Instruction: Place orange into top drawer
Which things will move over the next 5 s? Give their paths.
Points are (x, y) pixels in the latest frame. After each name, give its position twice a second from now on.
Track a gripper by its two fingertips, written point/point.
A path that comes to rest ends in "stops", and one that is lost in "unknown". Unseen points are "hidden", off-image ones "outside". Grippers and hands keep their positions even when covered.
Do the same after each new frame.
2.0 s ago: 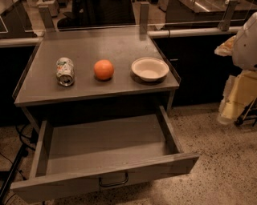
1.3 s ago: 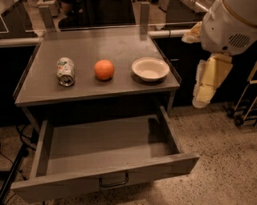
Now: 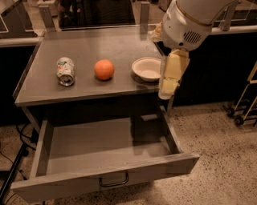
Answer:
robot gripper: (164, 96)/(151, 37) (150, 89)/(141, 34) (136, 81)/(132, 31) (126, 75)/(125, 29) (118, 71)/(121, 27) (109, 65)/(115, 25) (105, 61)/(113, 22) (101, 61)/(109, 24) (93, 66)/(100, 30) (98, 71)/(105, 36) (103, 76)/(110, 42)

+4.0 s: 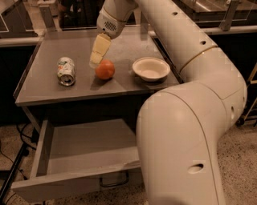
orange: (104, 70) (104, 70) (104, 70) (104, 70) (104, 70) (104, 70) (104, 70) (104, 69) (104, 68) (105, 67) (106, 62)
robot gripper: (93, 66)/(100, 30) (98, 71)/(105, 36) (103, 76)/(110, 42) (107, 80)/(113, 46) (104, 80)/(110, 46) (101, 81)/(107, 47) (101, 82)/(107, 49) (101, 81)/(106, 55) (101, 78)/(104, 62) (102, 77)/(105, 60) (102, 72)/(106, 56)

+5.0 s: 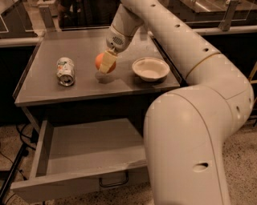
orange: (106, 62) (107, 59) (108, 61) (109, 64) (116, 74) (119, 83) (122, 94) (127, 112) (127, 128) (125, 134) (123, 138)
robot gripper: (102, 72)/(106, 56) (103, 71)/(107, 53) (105, 73)/(108, 54) (106, 77)/(109, 57) (113, 87)/(116, 66) (115, 97)/(118, 75) (117, 107)/(121, 85) (122, 125)/(125, 105) (122, 140)/(126, 121) (119, 145)/(124, 128) (117, 148)/(122, 132)

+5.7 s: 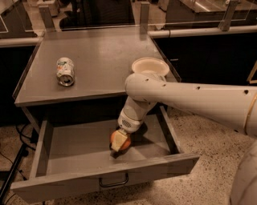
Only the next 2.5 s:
orange: (120, 141) (120, 143) (119, 146) (119, 148) stops
robot gripper: (115, 150)/(119, 135) (114, 153)/(119, 138) (113, 155)/(118, 141) (112, 156)/(118, 142) stops

